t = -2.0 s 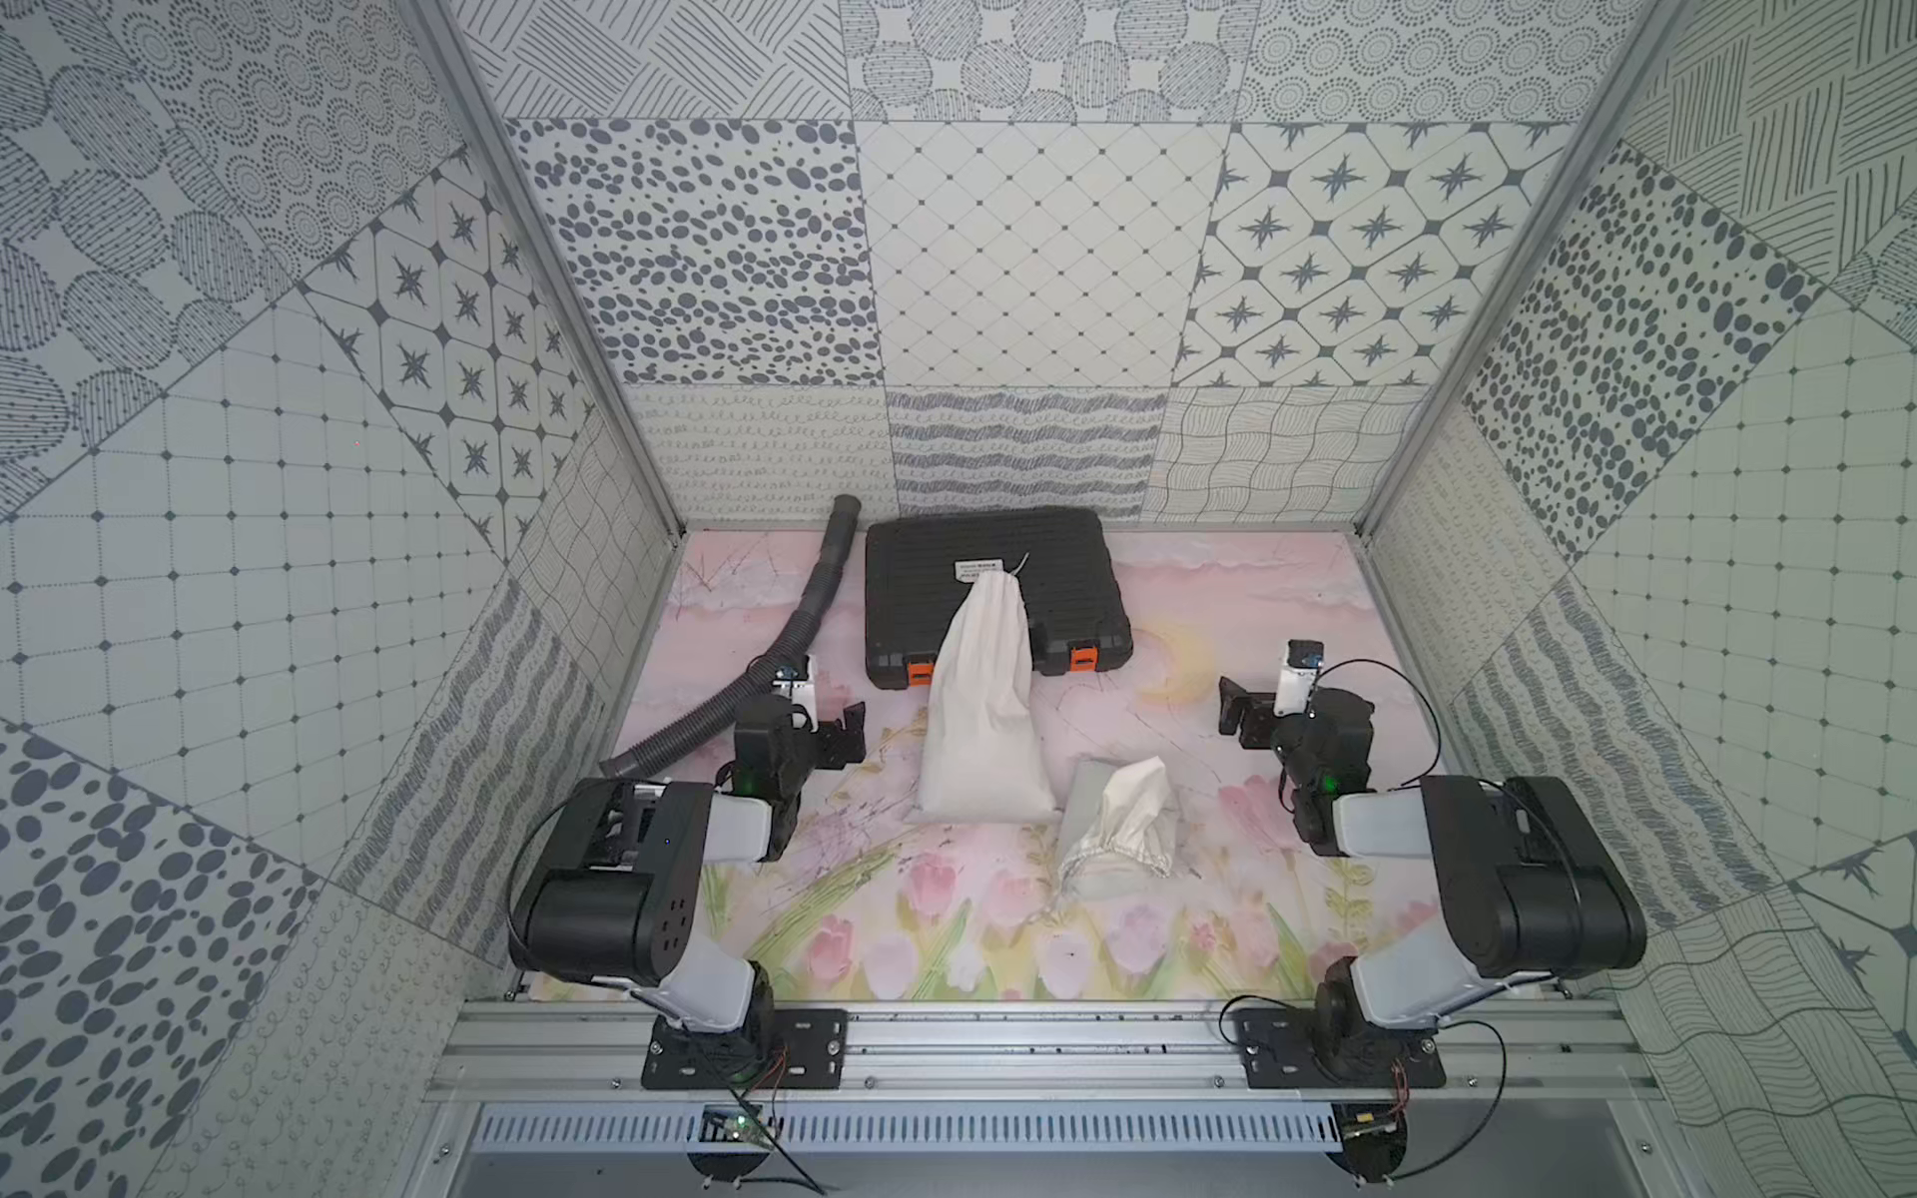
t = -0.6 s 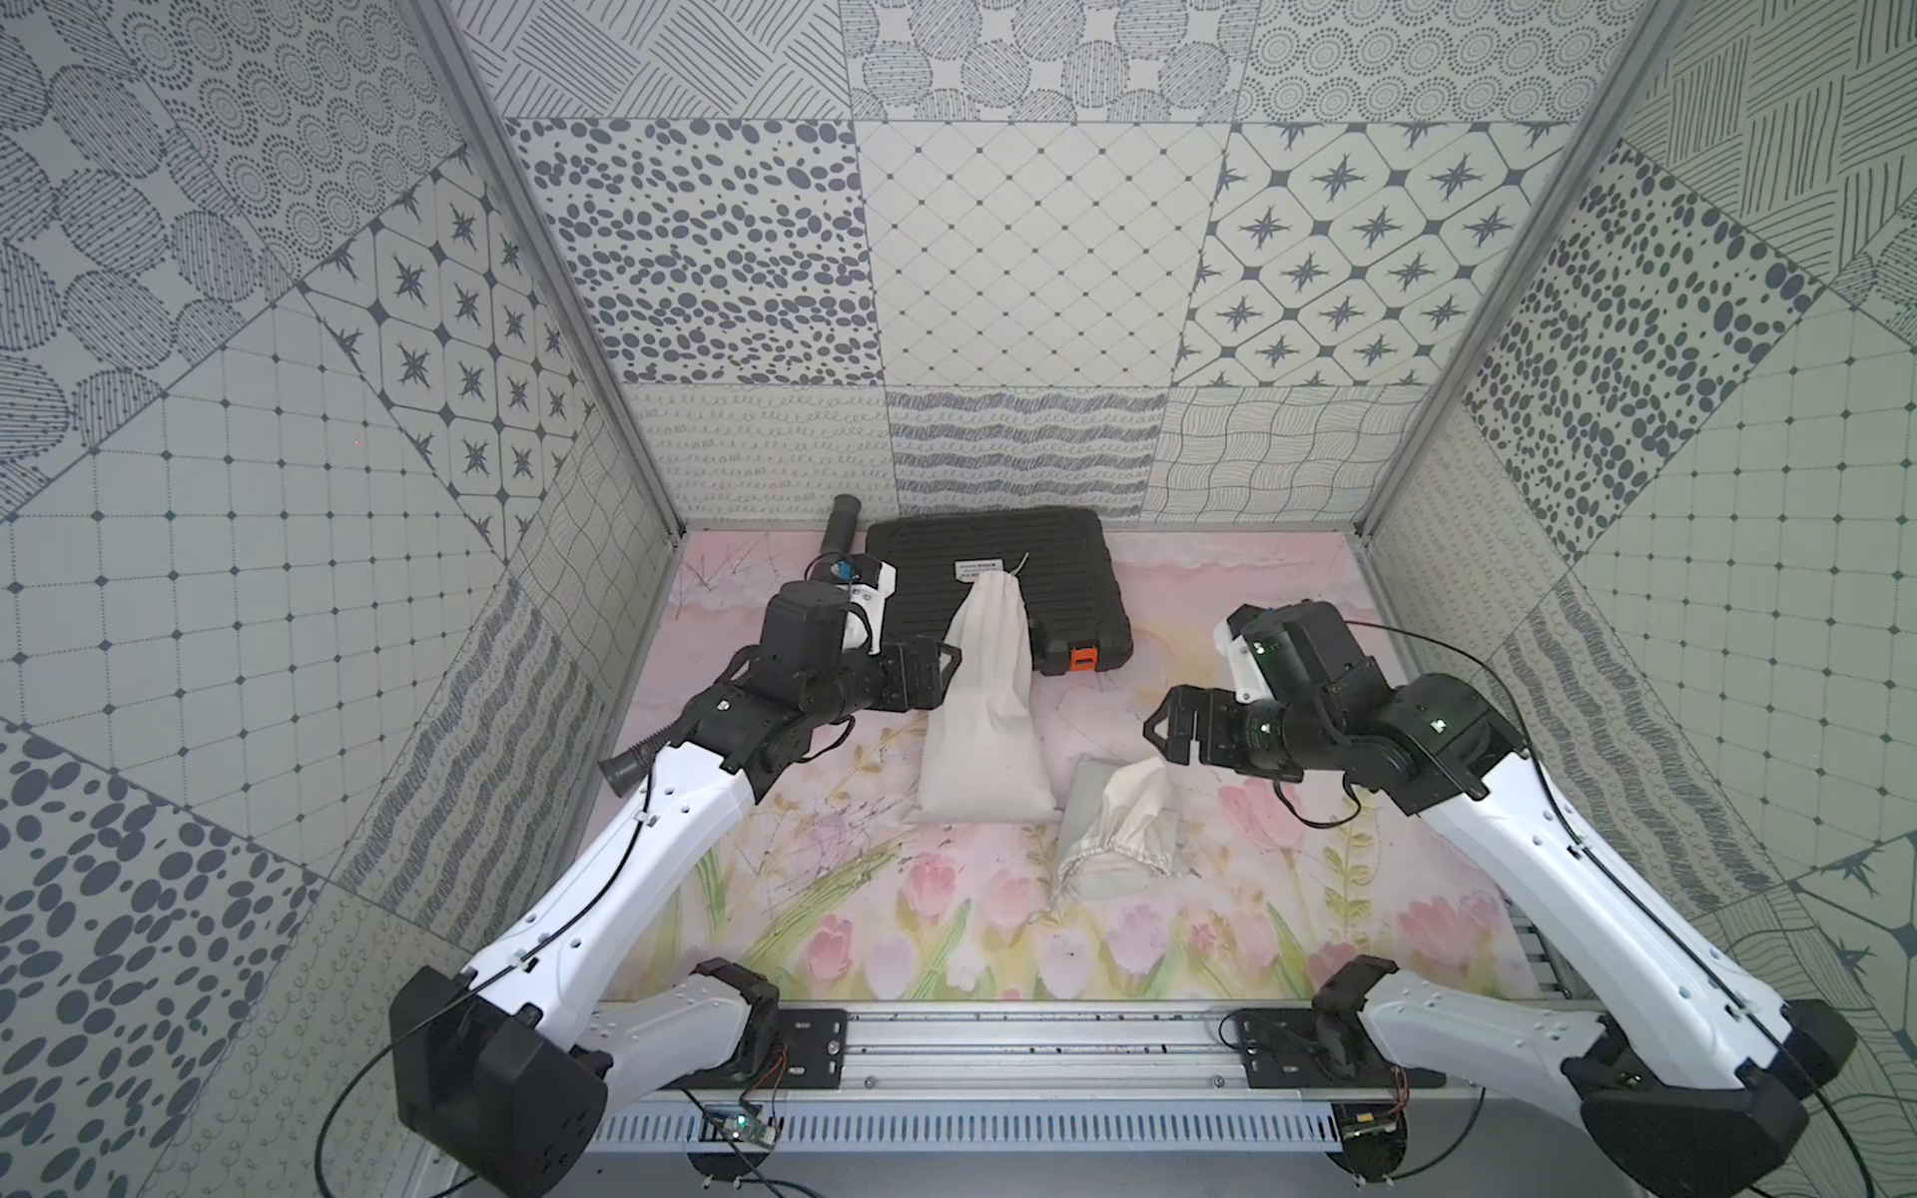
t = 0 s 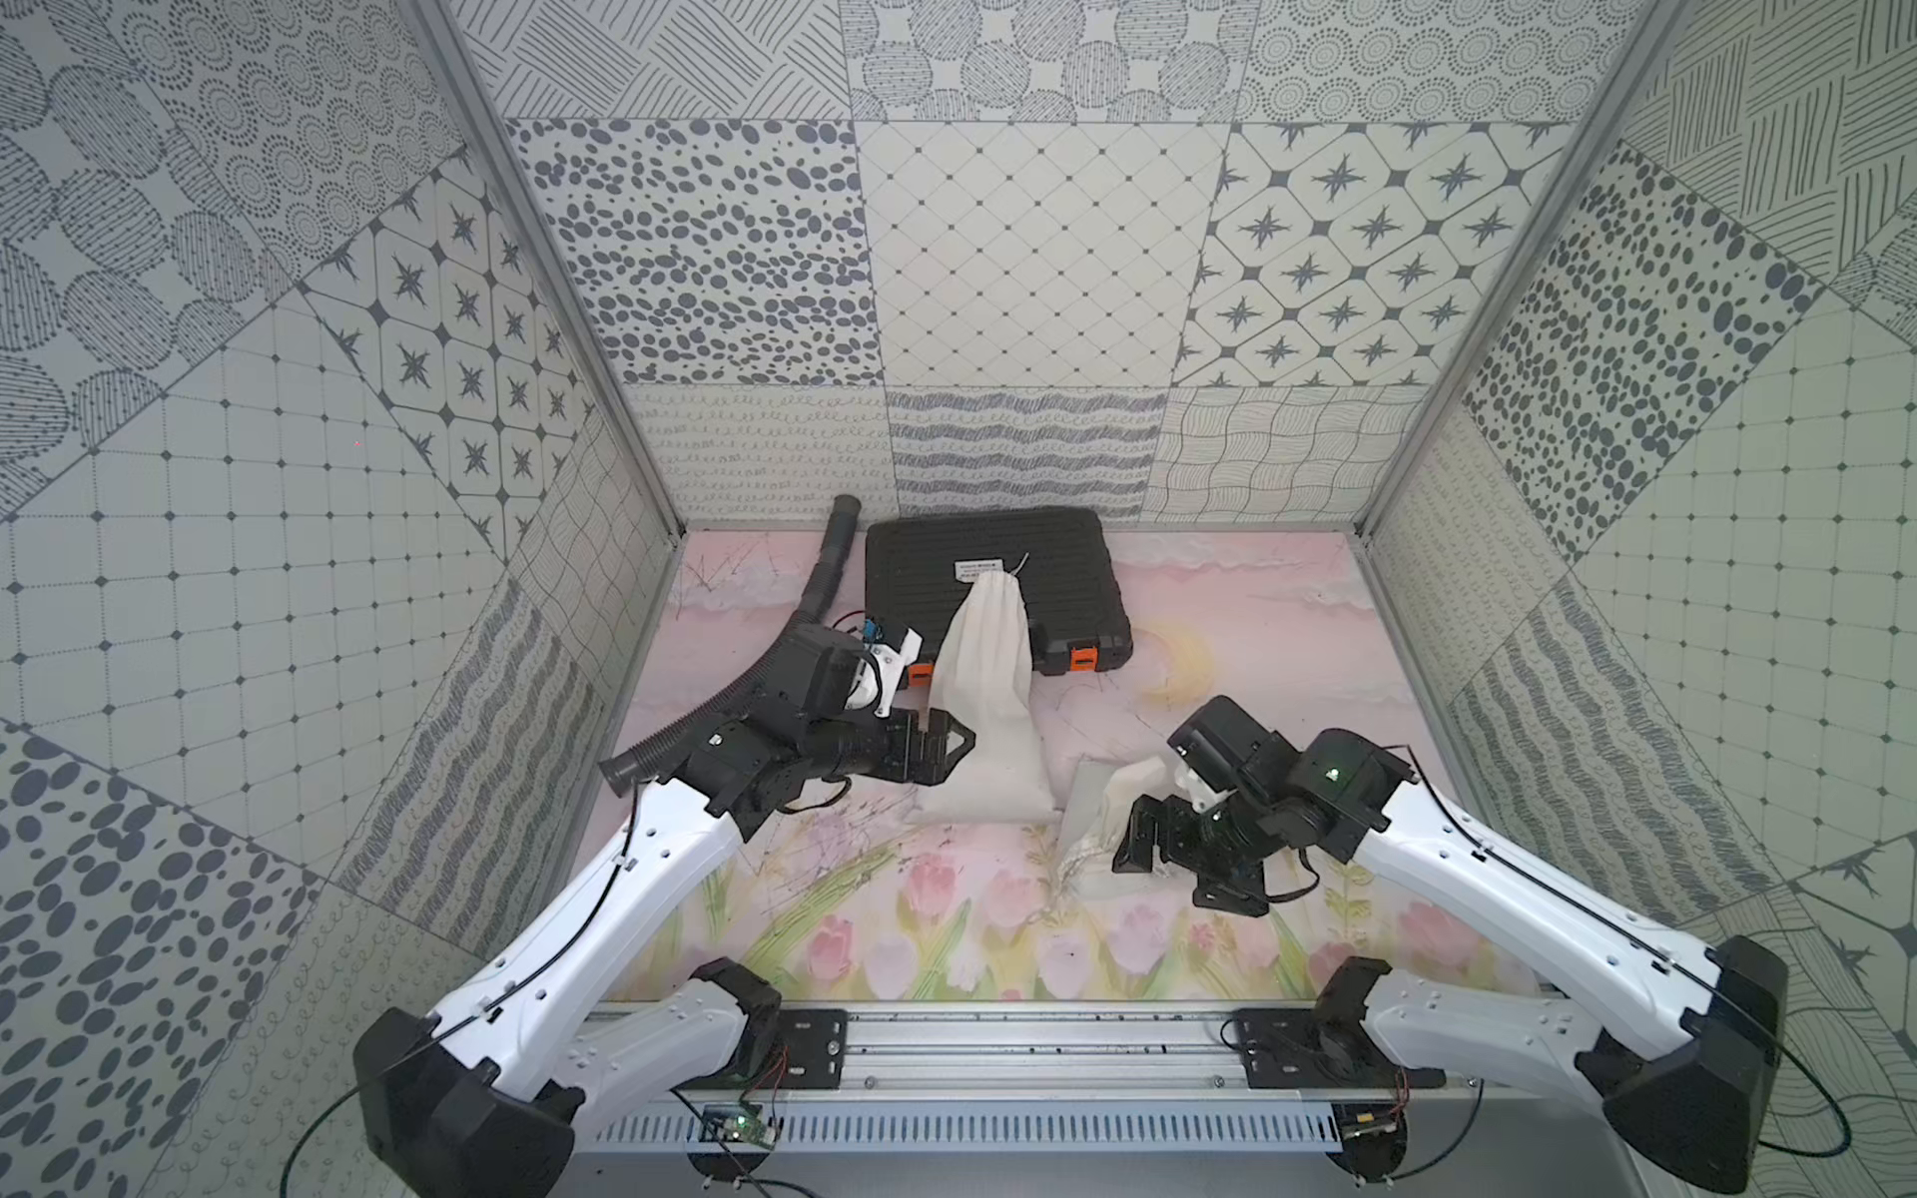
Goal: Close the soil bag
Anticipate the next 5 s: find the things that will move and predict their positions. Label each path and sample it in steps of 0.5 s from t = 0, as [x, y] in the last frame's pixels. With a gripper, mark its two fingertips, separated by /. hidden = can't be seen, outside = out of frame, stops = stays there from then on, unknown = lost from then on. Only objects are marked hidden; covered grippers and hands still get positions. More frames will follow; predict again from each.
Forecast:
smaller white drawstring soil bag: [1120, 827] [1120, 827] [1120, 827] [1120, 827] [1116, 823] [1102, 804] [1108, 788] [1097, 800] [1110, 803] [1153, 815] [1153, 815]
robot's left gripper: [907, 729]/[970, 740] [899, 742]/[963, 755] [913, 751]/[978, 765] [980, 768]/[1042, 793] [1004, 768]/[1066, 795] [1012, 738]/[1075, 767] [1004, 720]/[1070, 751] [984, 738]/[1050, 771] [974, 757]/[1039, 787] [992, 745]/[1057, 774] [1004, 740]/[1068, 768]
robot's right gripper: [1116, 866]/[1192, 899] [1099, 823]/[1163, 862] [1118, 798]/[1171, 842] [1126, 818]/[1167, 855] [1142, 793]/[1144, 794] [1141, 719]/[1144, 719] [1109, 704]/[1111, 703] [1039, 712]/[1041, 712] [1040, 706]/[1080, 701] [1134, 834]/[1188, 834] [1197, 829]/[1275, 843]

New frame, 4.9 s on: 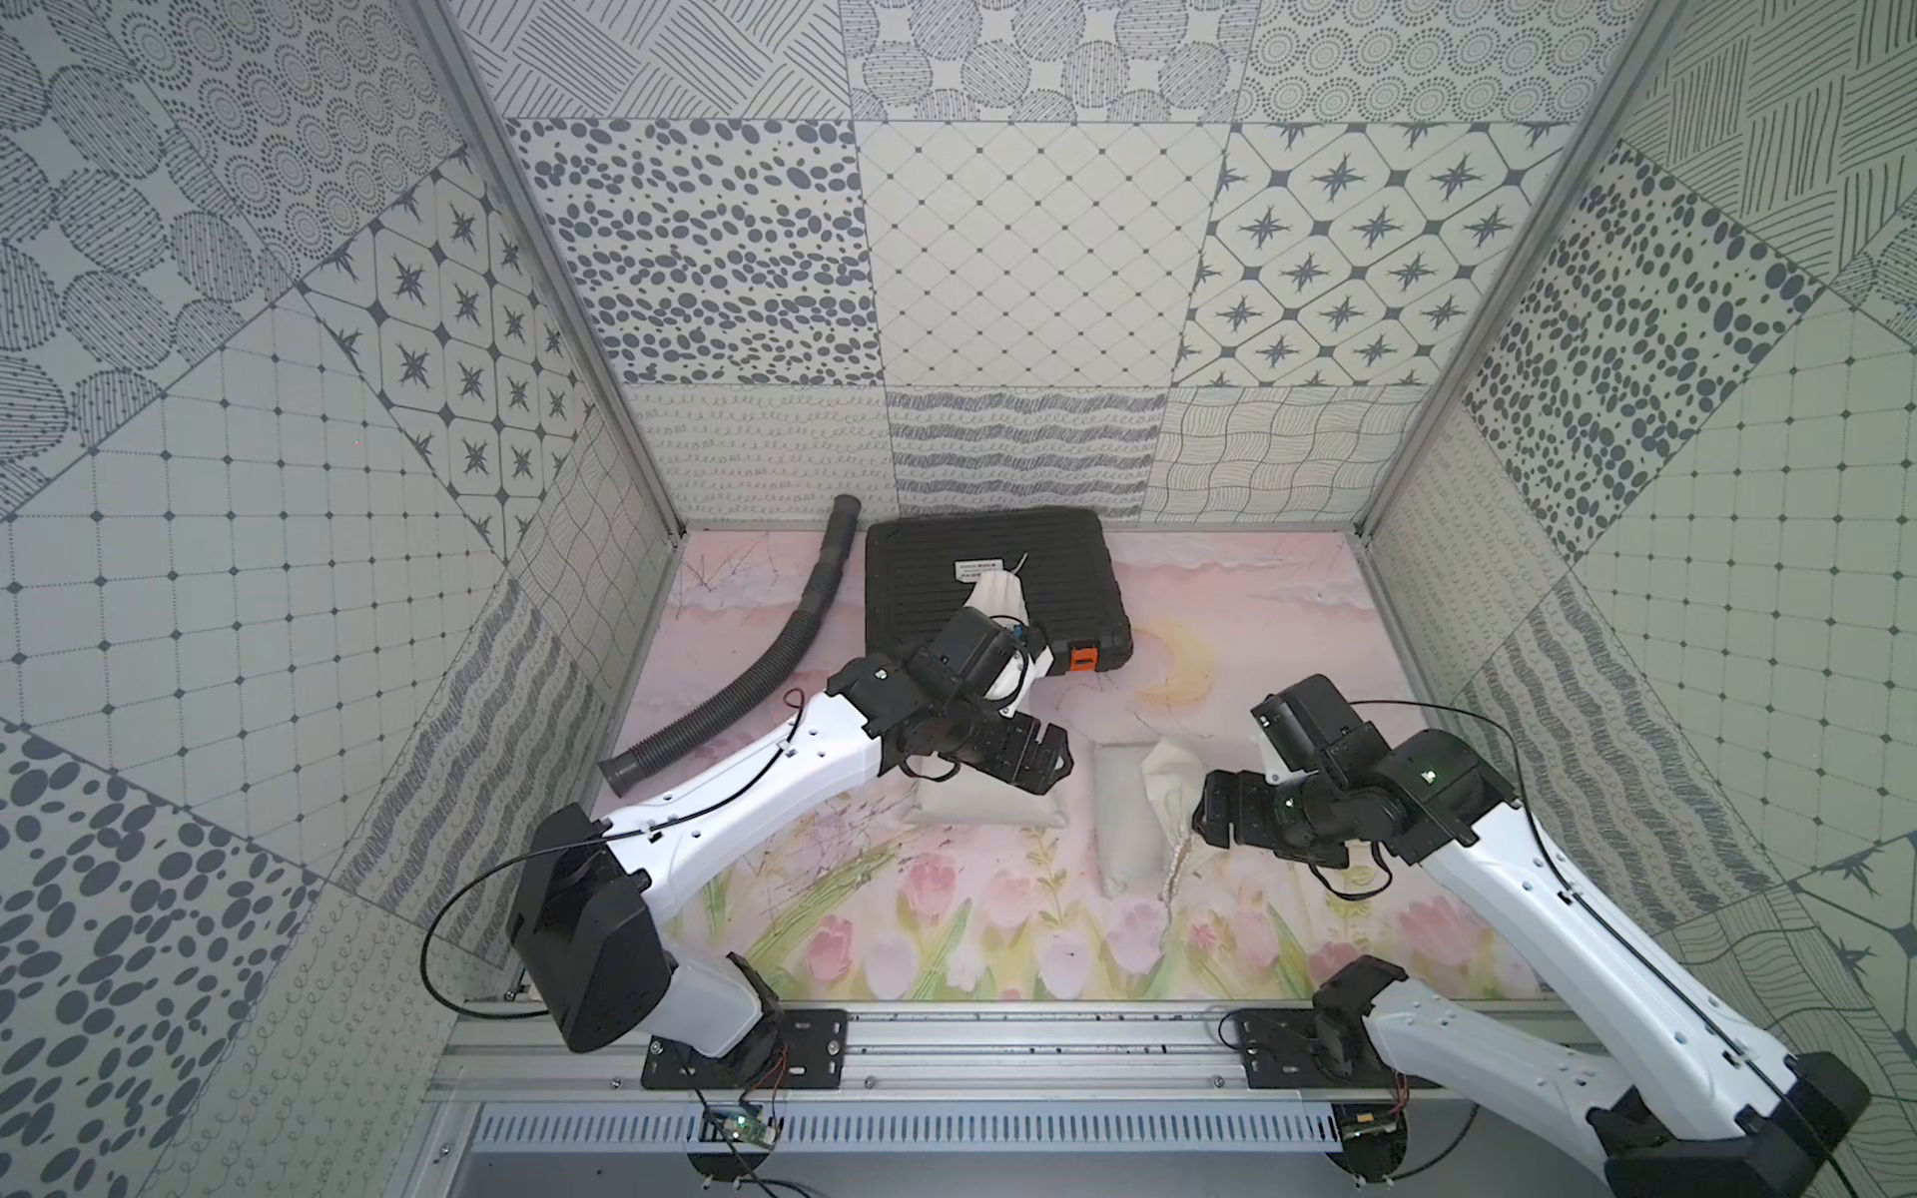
robot's left gripper: [1004, 740]/[1068, 768] [1002, 739]/[1067, 767] [996, 743]/[1061, 772] [988, 752]/[1053, 783] [984, 762]/[1048, 792] [984, 768]/[1049, 796] [981, 773]/[1046, 800] [984, 771]/[1049, 797] [1044, 743]/[1106, 776] [1136, 708]/[1190, 767] [1188, 667]/[1237, 743]
robot's right gripper: [1196, 824]/[1273, 838] [1152, 910]/[1230, 902] [1132, 911]/[1197, 911] [1109, 932]/[1176, 916] [1161, 926]/[1223, 923] [1133, 939]/[1193, 932] [1145, 920]/[1186, 918] [1150, 891]/[1151, 891] [1198, 819]/[1199, 819] [1235, 736]/[1237, 736] [1205, 684]/[1206, 684]

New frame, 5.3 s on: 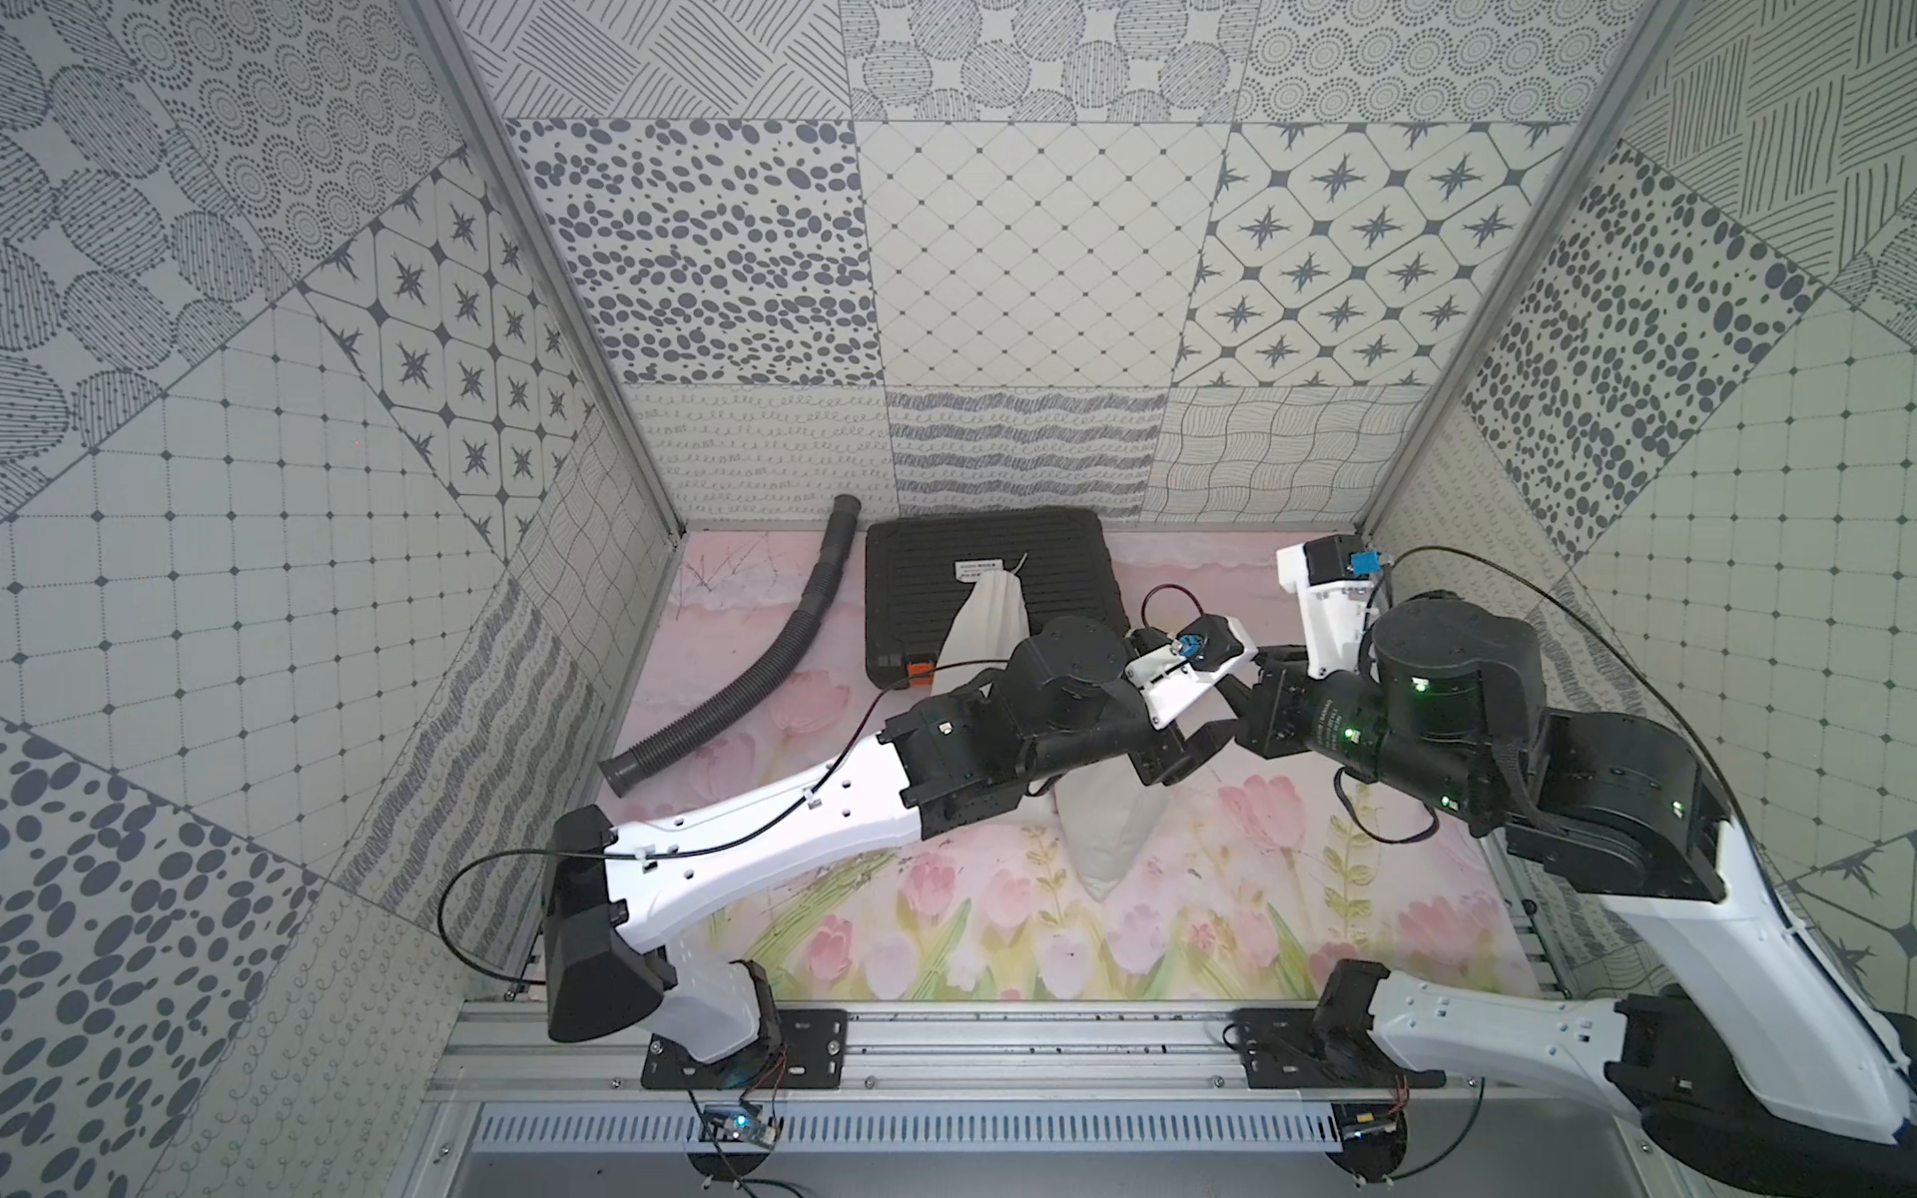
smaller white drawstring soil bag: [1123, 791] [1127, 786] [1128, 782] [1126, 779] [1126, 779] [1126, 779] [1128, 772] [1135, 743] [1132, 734] [1129, 737] [1138, 719]
robot's left gripper: [1211, 656]/[1248, 718] [1184, 632]/[1208, 666] [1112, 652]/[1113, 653] [1110, 661]/[1111, 662] [1111, 669]/[1112, 670] [1113, 677]/[1114, 678] [1096, 648]/[1126, 694] [1098, 609]/[1152, 681] [1164, 619]/[1191, 652] [1175, 615]/[1175, 615] [1185, 611]/[1185, 611]
robot's right gripper: [1203, 659]/[1204, 659] [1249, 647]/[1250, 647] [1282, 604]/[1285, 604] [1173, 645]/[1233, 685] [1108, 641]/[1145, 681] [1124, 647]/[1124, 648] [1159, 636]/[1160, 637] [1170, 605]/[1171, 606] [1155, 599]/[1156, 599] [1162, 591]/[1163, 592] [1179, 589]/[1180, 590]

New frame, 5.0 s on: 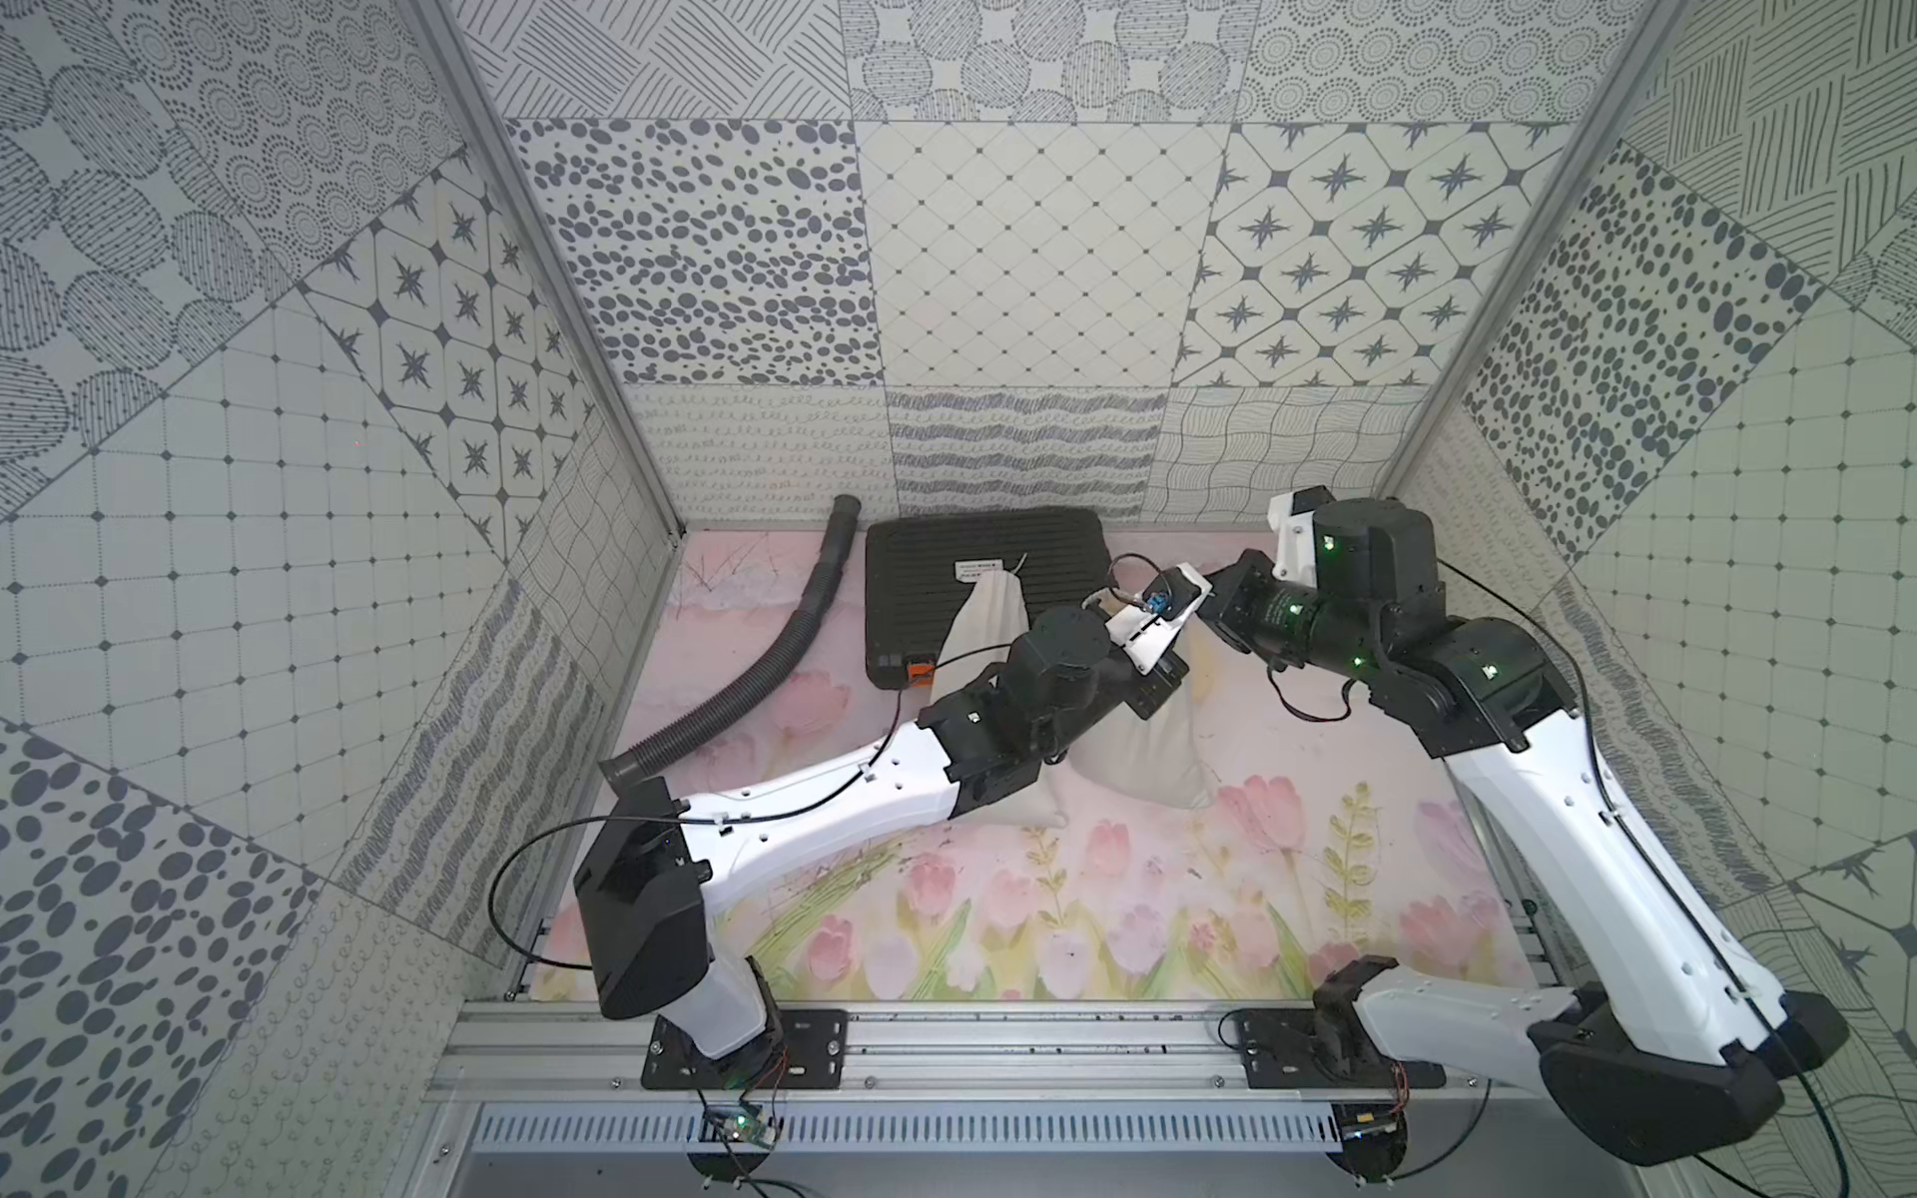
smaller white drawstring soil bag: [1138, 719] [1132, 707] [1125, 695] [1119, 687] [1113, 692] [1103, 696] [1122, 695] [1266, 665] [1299, 664] [1267, 671] [1245, 678]
robot's left gripper: [1185, 611]/[1185, 611] [1183, 607]/[1203, 627] [1170, 596]/[1182, 607] [1135, 593]/[1142, 599] [1127, 605]/[1130, 607] [1086, 597]/[1129, 632] [1034, 569]/[1105, 620] [964, 613]/[1038, 659] [941, 635]/[1013, 677] [932, 638]/[1004, 680] [921, 650]/[993, 692]
robot's right gripper: [1179, 589]/[1180, 590] [1171, 597]/[1172, 598] [1189, 596]/[1190, 597] [1220, 559]/[1221, 560] [1231, 557]/[1232, 558] [1218, 530]/[1219, 531] [1286, 442]/[1286, 443] [1303, 454]/[1304, 456] [1259, 583]/[1260, 584] [1231, 709]/[1232, 710] [1215, 757]/[1216, 757]

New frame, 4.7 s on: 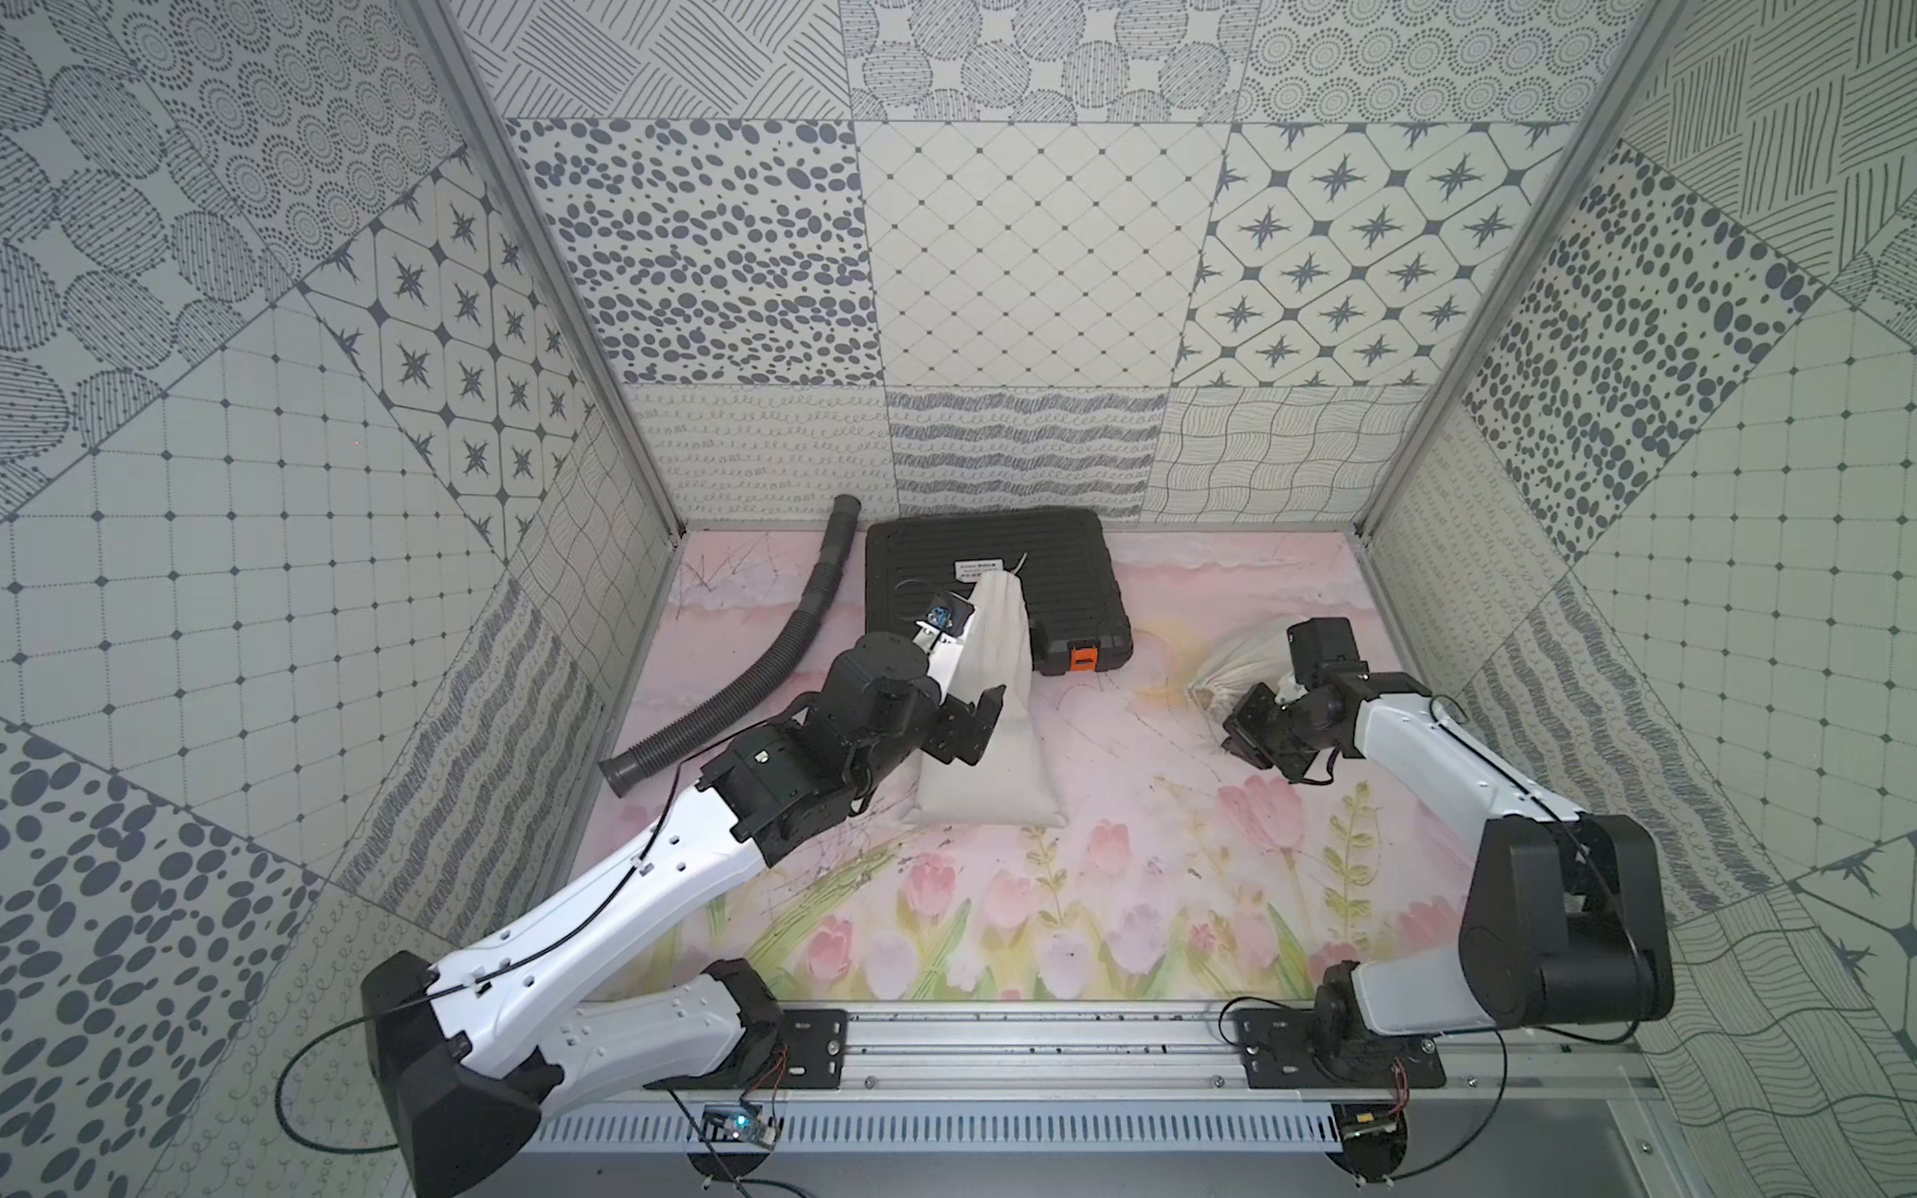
smaller white drawstring soil bag: [1258, 671] [1237, 683] [1279, 670] [1297, 667] [1222, 710] [1216, 722] [1207, 725] [1211, 723] stops
robot's left gripper: [924, 646]/[997, 688] [920, 650]/[993, 692] [970, 663]/[1033, 714] [1121, 642]/[1174, 706] [1199, 564]/[1256, 618] [1233, 587]/[1262, 614] [1252, 609]/[1257, 614] [1279, 615]/[1287, 623] [1288, 624]/[1295, 630] [1261, 661]/[1292, 695] [1072, 651]/[1135, 700]
robot's right gripper: [1225, 746]/[1226, 747] [1210, 756]/[1211, 757] [1218, 640]/[1219, 642] [1260, 545]/[1261, 547] [1258, 537]/[1259, 539] [1258, 537]/[1259, 538] [1258, 533]/[1259, 535] [1271, 514]/[1273, 516] [1281, 510]/[1282, 512] [1299, 481]/[1300, 483] [1237, 530]/[1238, 531]

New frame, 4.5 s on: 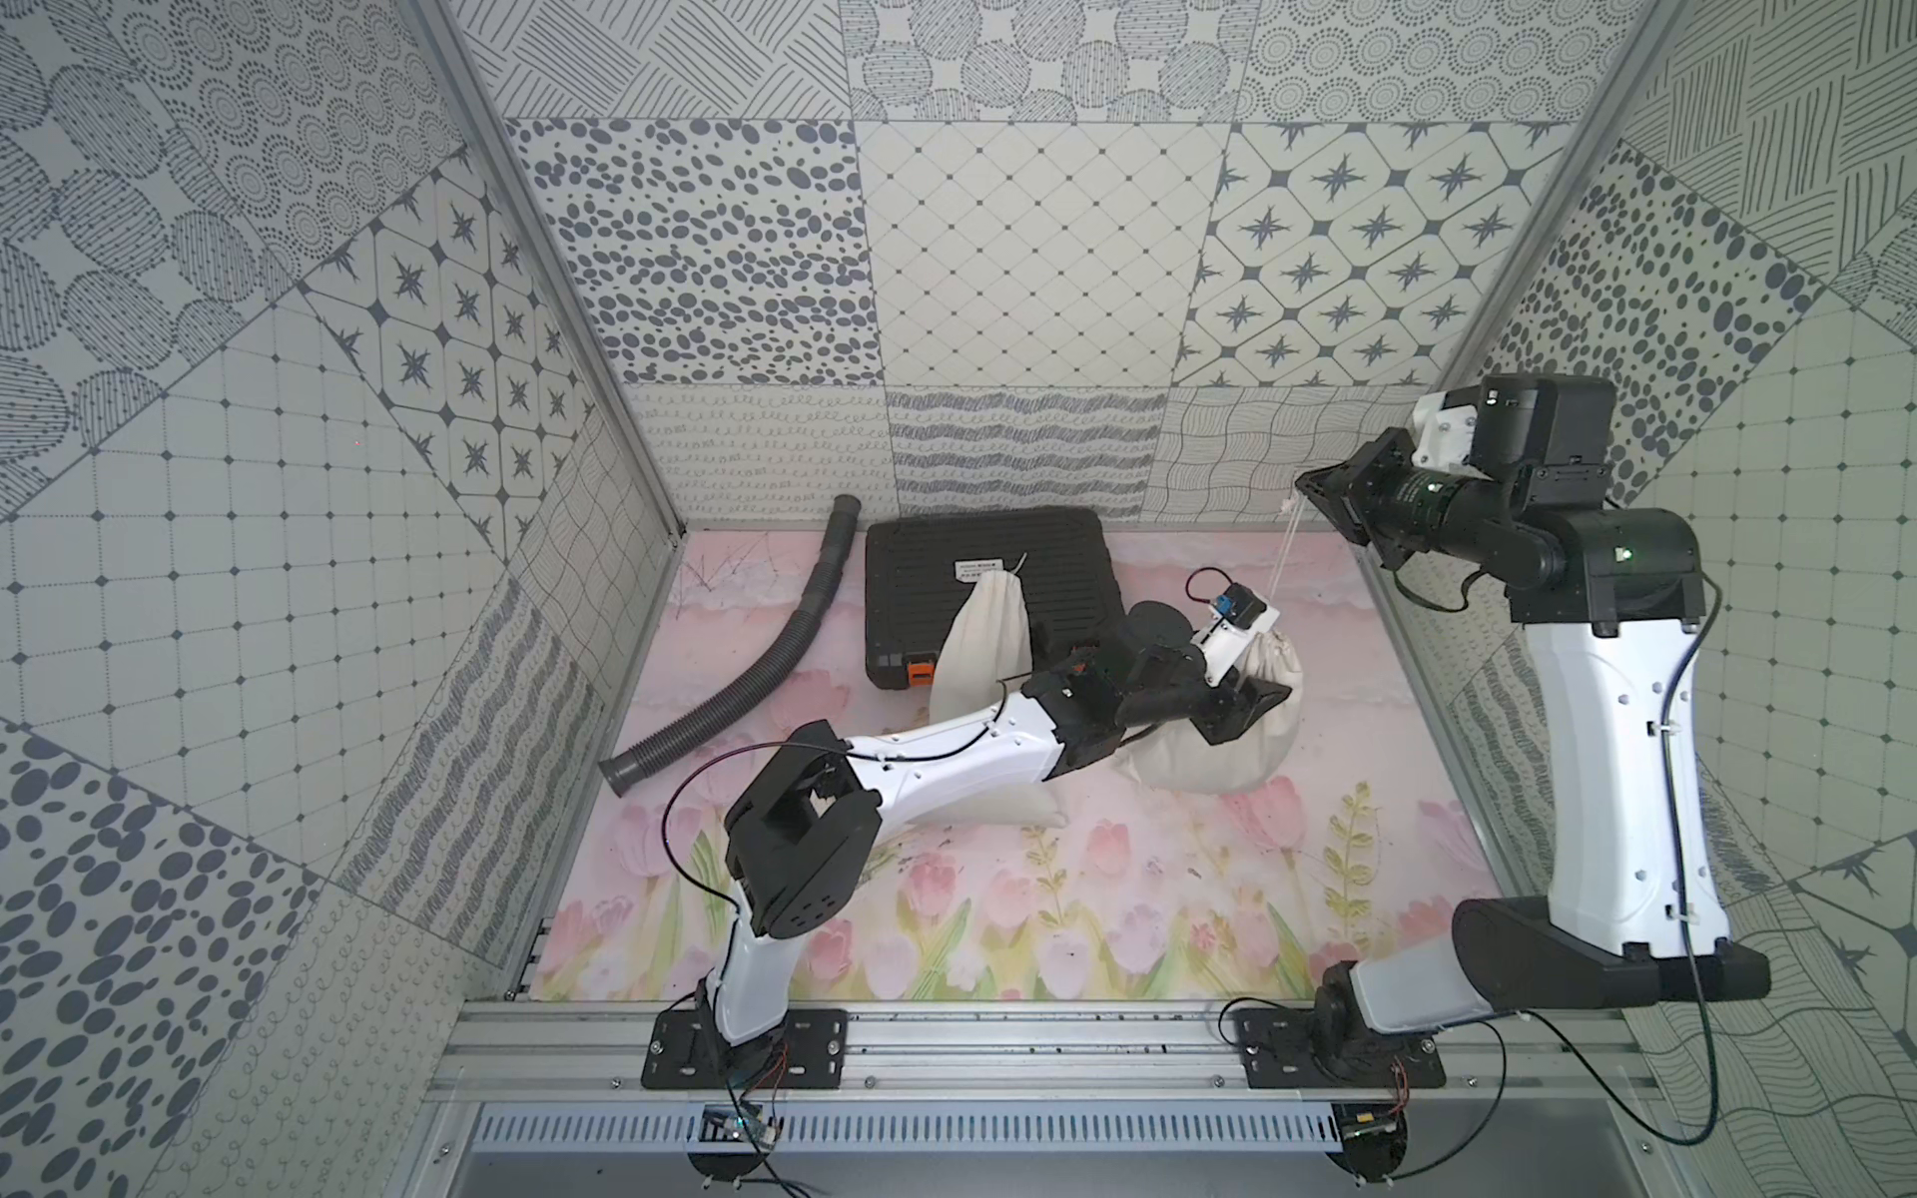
smaller white drawstring soil bag: [1219, 719] [1208, 709] [1197, 699] stops
taller white drawstring soil bag: [982, 713] [982, 713] [982, 713] [982, 713] [982, 718] [986, 727] [1014, 731] [1034, 754] [1023, 745] [1058, 713] [1071, 700]
robot's left gripper: [1261, 661]/[1292, 695] [1072, 651]/[1135, 700] [976, 682]/[1044, 724] [857, 670]/[935, 681] [801, 704]/[882, 703] [785, 726]/[867, 723] [817, 700]/[893, 689] [881, 684]/[946, 668] [902, 775]/[963, 751] [939, 788]/[999, 760] [968, 729]/[1031, 714]
robot's right gripper: [1299, 481]/[1300, 483] [1237, 530]/[1238, 531] [1178, 495]/[1200, 511] [1075, 467]/[1143, 482] [970, 608]/[1031, 613] [985, 625]/[985, 625] [1030, 665]/[1032, 665] [1029, 834]/[1030, 834] [1010, 819]/[1019, 815] [1042, 775]/[1087, 768] [1130, 627]/[1177, 656]

